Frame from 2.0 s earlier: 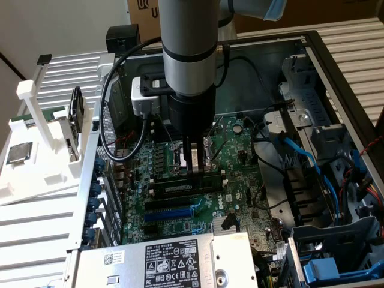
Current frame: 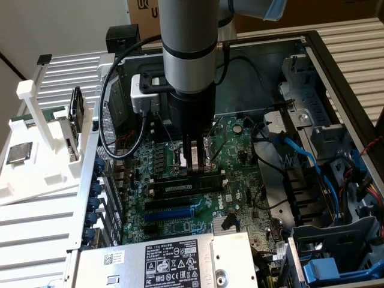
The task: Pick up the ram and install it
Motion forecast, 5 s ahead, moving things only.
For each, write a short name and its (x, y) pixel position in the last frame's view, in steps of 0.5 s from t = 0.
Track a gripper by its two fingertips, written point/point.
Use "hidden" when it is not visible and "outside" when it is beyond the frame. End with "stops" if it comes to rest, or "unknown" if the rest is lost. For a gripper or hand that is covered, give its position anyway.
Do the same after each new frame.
black robot gripper: (195, 186)/(194, 177) (194, 182)/(194, 174) (194, 180)/(193, 172) (194, 178)/(193, 171) stops

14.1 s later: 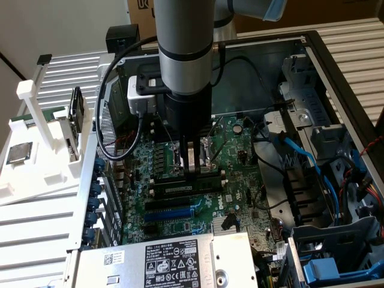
black robot gripper: (191, 181)/(191, 178) (191, 181)/(191, 178) (191, 181)/(191, 178) (191, 182)/(191, 179) (191, 181)/(191, 178) (191, 181)/(191, 178) (191, 179)/(191, 176) (191, 175)/(190, 172) (190, 171)/(190, 168) stops

